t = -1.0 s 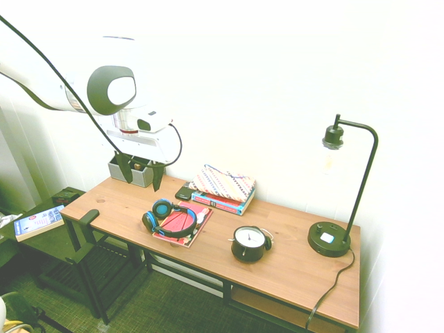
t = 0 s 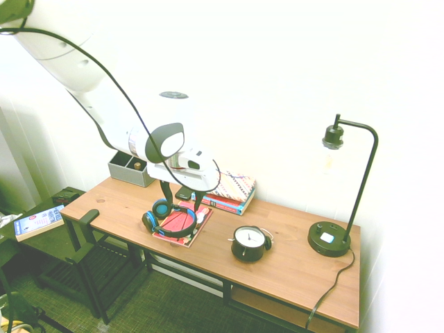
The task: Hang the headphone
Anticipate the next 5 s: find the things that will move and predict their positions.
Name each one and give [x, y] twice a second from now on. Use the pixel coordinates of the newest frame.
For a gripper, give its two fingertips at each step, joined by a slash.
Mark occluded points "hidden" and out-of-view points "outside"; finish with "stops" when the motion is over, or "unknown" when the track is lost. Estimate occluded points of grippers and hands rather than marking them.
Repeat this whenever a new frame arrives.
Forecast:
black and blue headphones: [169, 219] [169, 219] [169, 219] [169, 219] [171, 218] [168, 199] [126, 196] [63, 202] [34, 224] [39, 245] [49, 255]
gripper: [195, 209]/[172, 202] [201, 218]/[179, 211] [206, 226]/[184, 219] [202, 229]/[187, 224] [197, 228]/[193, 227] [197, 215]/[196, 215] [164, 186]/[163, 186] [96, 200]/[95, 200] [62, 222]/[61, 222] [71, 252]/[70, 252] [81, 254]/[80, 254]

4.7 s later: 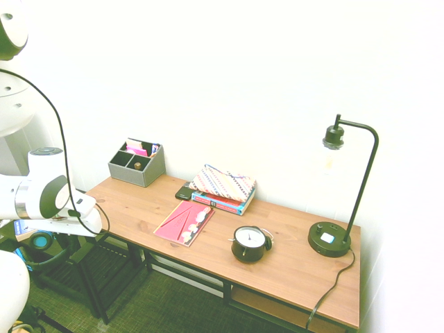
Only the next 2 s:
black and blue headphones: [43, 251] [51, 257] [60, 263] [76, 265] [84, 268]
gripper: [73, 250]/[72, 250] [81, 257]/[80, 257] [84, 256]/[83, 256] [92, 246]/[83, 244] [105, 209]/[84, 205]

